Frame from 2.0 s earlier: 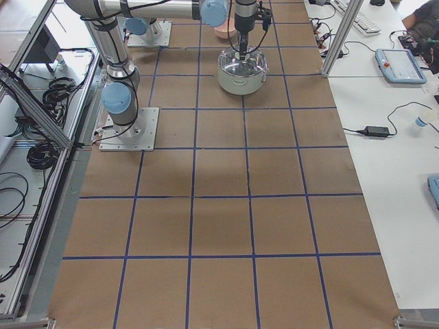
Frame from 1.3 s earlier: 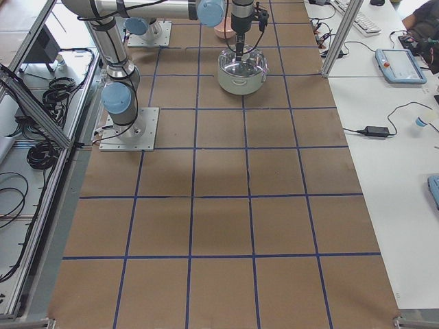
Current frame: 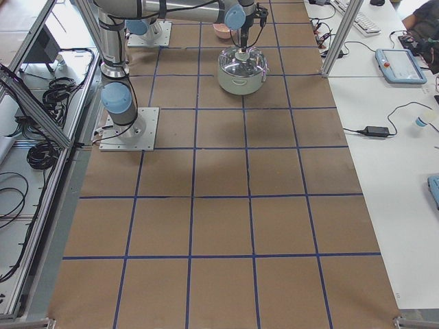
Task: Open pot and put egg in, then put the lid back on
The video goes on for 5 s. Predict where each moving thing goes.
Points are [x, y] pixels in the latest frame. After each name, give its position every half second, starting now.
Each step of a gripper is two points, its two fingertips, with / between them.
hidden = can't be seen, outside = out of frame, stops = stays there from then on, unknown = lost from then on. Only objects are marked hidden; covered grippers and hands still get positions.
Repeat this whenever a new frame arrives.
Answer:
glass pot lid: [242, 62] [242, 62] [242, 62] [245, 60] [248, 57] [250, 59] [249, 66] [248, 74] stops
robot's left gripper: outside outside outside outside outside outside [223, 5]/[225, 13] [223, 15]/[224, 23] [223, 20]/[224, 28] [223, 24]/[224, 31] [223, 25]/[223, 32]
robot's right gripper: [245, 39]/[244, 52] [245, 42]/[244, 54] [244, 46]/[242, 58] [243, 51]/[242, 58] [246, 49]/[245, 55] [253, 45]/[252, 53] [252, 55]/[251, 63] [250, 61]/[249, 69] stops

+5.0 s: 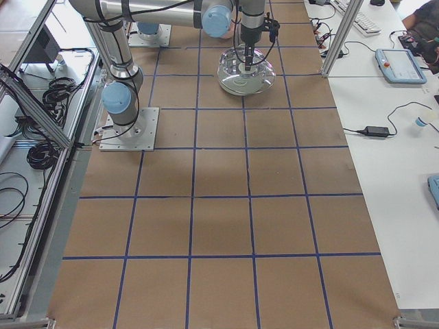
robot's left gripper: [223, 25]/[223, 32] [223, 25]/[224, 33] [222, 27]/[223, 34] [222, 30]/[223, 35] [222, 31]/[223, 34] [223, 30]/[223, 34] [228, 25]/[228, 29] [237, 16]/[238, 20] [251, 20]/[252, 24] [257, 36]/[257, 40] [249, 58]/[248, 62]
robot's right gripper: [248, 62]/[248, 70] [248, 62]/[248, 70] [248, 62]/[247, 70] [248, 62]/[247, 70] [248, 62]/[247, 70] [247, 62]/[246, 70] [246, 62]/[245, 70] [245, 61]/[245, 69] [246, 61]/[245, 69] [247, 66]/[246, 74] [246, 71]/[245, 79]

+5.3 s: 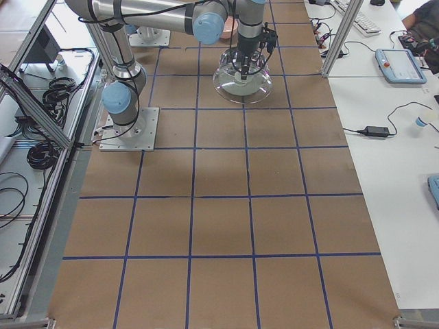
glass pot lid: [242, 83] [241, 83] [241, 81] [241, 75] [246, 57] [244, 53] [242, 56] [242, 58] stops
robot's left gripper: [244, 66]/[243, 71] [242, 68]/[241, 73] [241, 43]/[240, 52] [235, 2]/[237, 10] outside outside stops
robot's right gripper: [245, 71]/[244, 79] [243, 72]/[242, 80] [243, 70]/[242, 79] [244, 63]/[242, 72] [246, 46]/[246, 54] [245, 41]/[245, 48] [243, 45]/[242, 52] stops

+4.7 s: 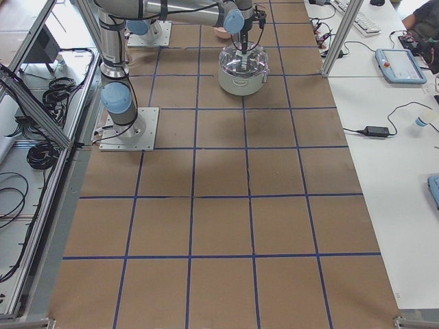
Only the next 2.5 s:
robot's right gripper: [244, 48]/[244, 54] [244, 48]/[244, 55] [244, 49]/[245, 55] [244, 49]/[245, 55] [245, 46]/[246, 56] [255, 49]/[255, 62]

